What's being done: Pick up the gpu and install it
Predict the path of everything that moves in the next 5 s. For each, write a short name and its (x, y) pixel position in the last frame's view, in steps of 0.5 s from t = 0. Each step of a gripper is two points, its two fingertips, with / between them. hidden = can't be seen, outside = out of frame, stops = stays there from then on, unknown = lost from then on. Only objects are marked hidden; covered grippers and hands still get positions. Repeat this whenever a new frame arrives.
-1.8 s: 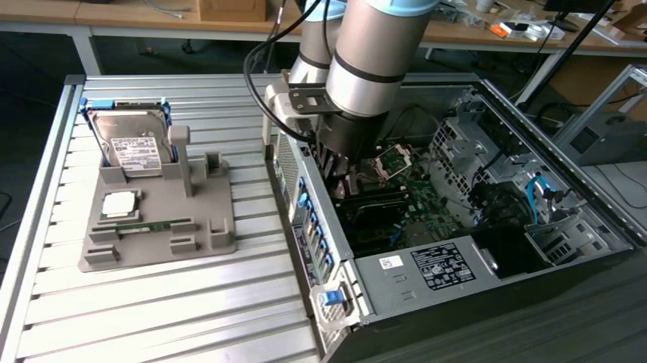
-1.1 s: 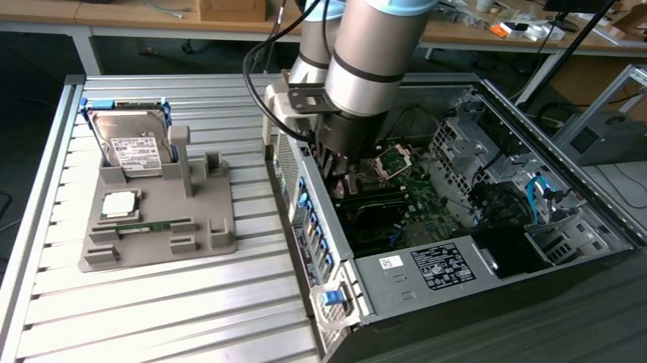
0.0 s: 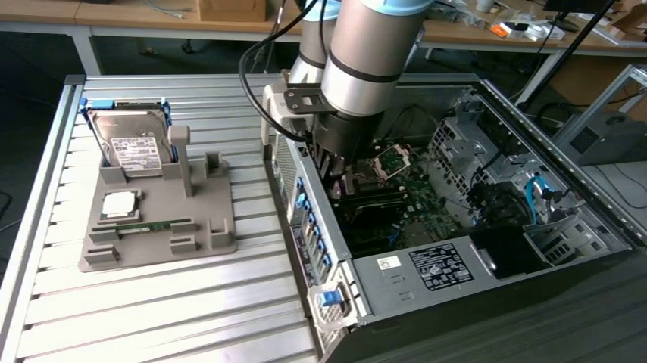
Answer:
gripper: (319, 200)/(319, 201) (320, 201)/(320, 201) (322, 201)/(322, 201) (327, 201)/(327, 201) (332, 202)/(332, 203) (337, 204)/(337, 204) (344, 204)/(344, 204) (343, 205)/(343, 205) stops

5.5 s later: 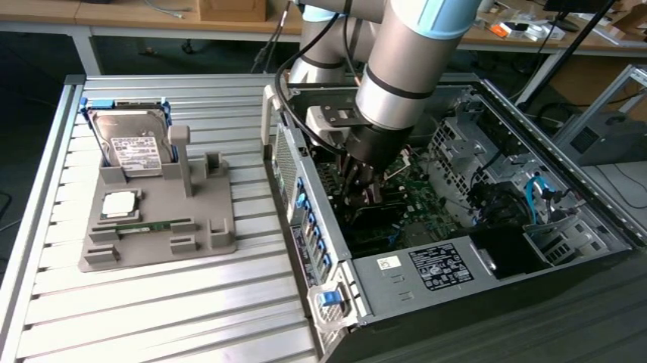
gripper: (343, 210)/(343, 210) (343, 209)/(343, 209) (340, 201)/(340, 201) (327, 202)/(327, 203) (326, 202)/(326, 203) (325, 201)/(325, 201) stops

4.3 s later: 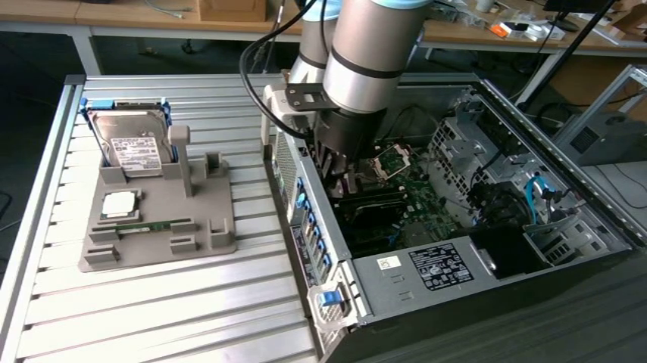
gripper: (321, 200)/(321, 200) (321, 200)/(321, 200) (321, 200)/(321, 200) (321, 200)/(321, 200) (320, 200)/(320, 200) (319, 200)/(319, 200) (321, 200)/(322, 201) (325, 201)/(326, 201) (330, 201)/(330, 202) (335, 202)/(335, 203) (336, 204)/(336, 204)

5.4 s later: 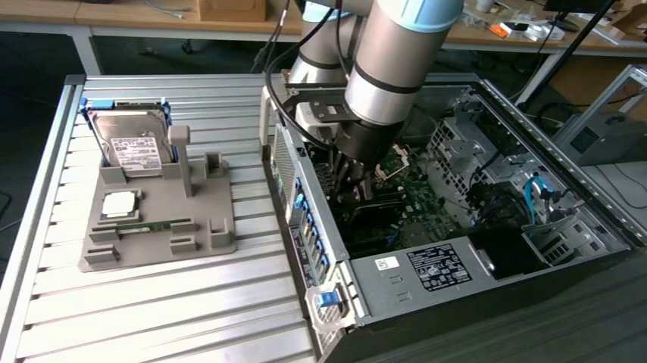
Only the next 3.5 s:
gripper: (336, 205)/(336, 205) (336, 207)/(336, 207) (337, 205)/(338, 206) (343, 202)/(343, 202) (357, 200)/(357, 200) (370, 198)/(370, 198) (384, 196)/(384, 196) (394, 195)/(394, 195)

